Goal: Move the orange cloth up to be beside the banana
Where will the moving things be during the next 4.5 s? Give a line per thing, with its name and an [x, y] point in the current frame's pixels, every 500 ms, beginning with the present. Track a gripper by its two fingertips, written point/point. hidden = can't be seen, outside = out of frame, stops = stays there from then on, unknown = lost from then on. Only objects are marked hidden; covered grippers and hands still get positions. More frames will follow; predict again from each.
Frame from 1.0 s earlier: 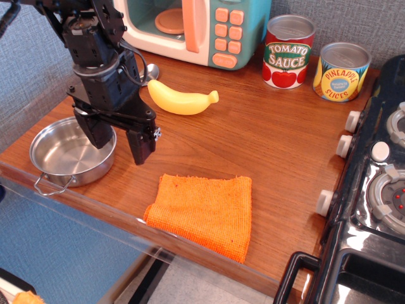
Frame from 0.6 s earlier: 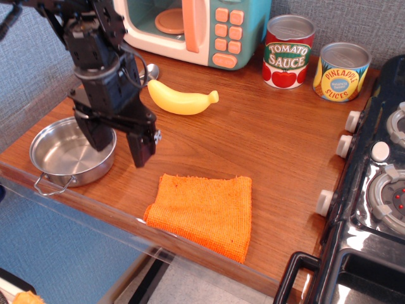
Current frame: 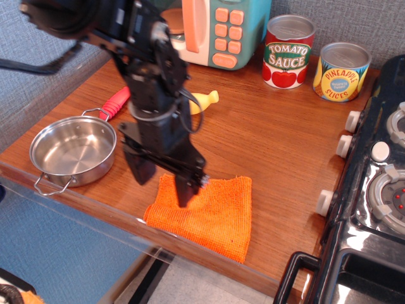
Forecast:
orange cloth: [204, 213] [204, 213] [204, 214] [213, 209] [253, 167] [269, 147] [285, 127] [290, 136] stops
black robot gripper: [144, 182]/[184, 205] [169, 192]/[209, 214] [177, 203]/[216, 225] [187, 196]/[227, 217] [228, 155]/[268, 170] [245, 136]/[283, 151] [262, 117]/[298, 131] [265, 91]/[304, 106] [231, 102]/[272, 120] [181, 146]/[222, 165]

